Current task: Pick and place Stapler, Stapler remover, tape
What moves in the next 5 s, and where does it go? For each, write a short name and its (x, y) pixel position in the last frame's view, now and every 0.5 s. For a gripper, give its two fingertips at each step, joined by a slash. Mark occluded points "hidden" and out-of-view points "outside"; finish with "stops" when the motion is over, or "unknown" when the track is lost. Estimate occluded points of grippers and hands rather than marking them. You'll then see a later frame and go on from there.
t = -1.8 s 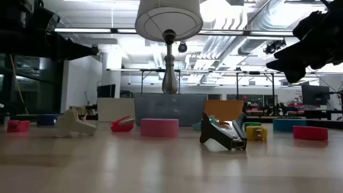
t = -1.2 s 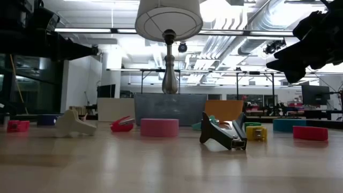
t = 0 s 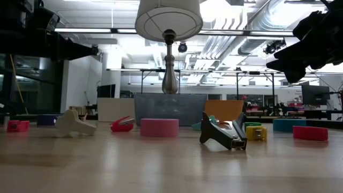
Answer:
robot's left gripper: (95, 56)/(92, 55) (95, 56)/(92, 55) (95, 57)/(91, 56) (88, 57)/(81, 56) (83, 74)/(79, 68) (70, 91)/(71, 87) (59, 102)/(60, 101) (46, 109)/(47, 111) (49, 120)/(47, 123) (50, 123)/(45, 126) (46, 126)/(44, 127)

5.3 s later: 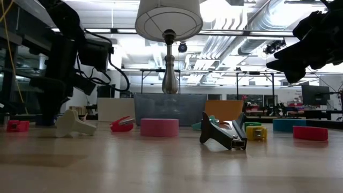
dark blue tape roll: (48, 120) (74, 102) (99, 87) (108, 87) hidden hidden hidden hidden hidden hidden hidden
robot's left gripper: (46, 126)/(45, 126) (76, 106)/(75, 106) (98, 88)/(98, 88) (112, 94)/(113, 94) (111, 103)/(111, 104) (112, 103)/(109, 104) (105, 92)/(102, 93) (90, 78)/(90, 79) (76, 79)/(75, 78) (70, 81)/(65, 79) (46, 76)/(32, 71)

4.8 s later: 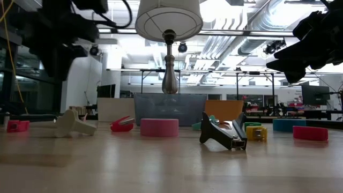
robot's left gripper: (62, 79)/(51, 76) (15, 71)/outside outside outside outside outside outside outside outside outside outside

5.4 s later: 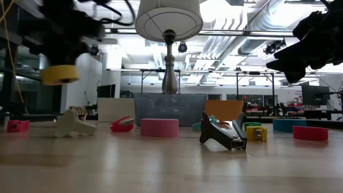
yellow tape roll: (59, 75) (103, 78) (118, 89) (121, 100) hidden hidden hidden hidden hidden hidden hidden
robot's left gripper: (72, 81)/(70, 81) (105, 82)/(105, 83) (118, 91)/(119, 91) (116, 104)/(116, 105) (112, 107)/(113, 108) (112, 102)/(114, 104) (109, 90)/(112, 92) (103, 75)/(105, 76) (88, 76)/(89, 78) (71, 76)/(72, 77) (71, 77)/(69, 77)

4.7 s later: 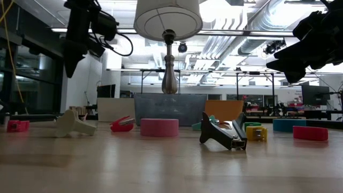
teal tape roll: (289, 125) (289, 125) (289, 125) (289, 125) (289, 125) (289, 125) (289, 125) (289, 125) (289, 125) (291, 126) (297, 127)
robot's left gripper: (68, 76)/(68, 77) (79, 76)/(76, 75) (85, 68)/(78, 67) (84, 48)/(81, 46) (87, 39)/(87, 35) (103, 43)/(104, 36) (103, 43)/(103, 37) (102, 43)/(101, 37) (98, 47)/(96, 41) (94, 51)/(91, 46) (94, 51)/(90, 46)
robot's right gripper: (274, 58)/(267, 66) (274, 58)/(267, 66) (274, 58)/(267, 66) (274, 58)/(267, 67) (272, 56)/(266, 66) (272, 56)/(269, 70) (288, 67)/(287, 76) (295, 87)/(292, 92) (308, 115)/(298, 114) (302, 129)/(292, 125) (300, 132)/(296, 130)

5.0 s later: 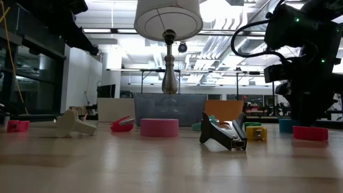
teal tape roll: (297, 127) (264, 91) (195, 3) hidden hidden hidden hidden hidden hidden hidden hidden
robot's left gripper: (94, 51)/(90, 46) (102, 42)/(99, 36) (119, 16)/(116, 8) outside outside outside outside outside outside outside outside
robot's right gripper: (300, 132)/(296, 130) (258, 86)/(257, 87) outside outside outside outside outside outside outside outside outside

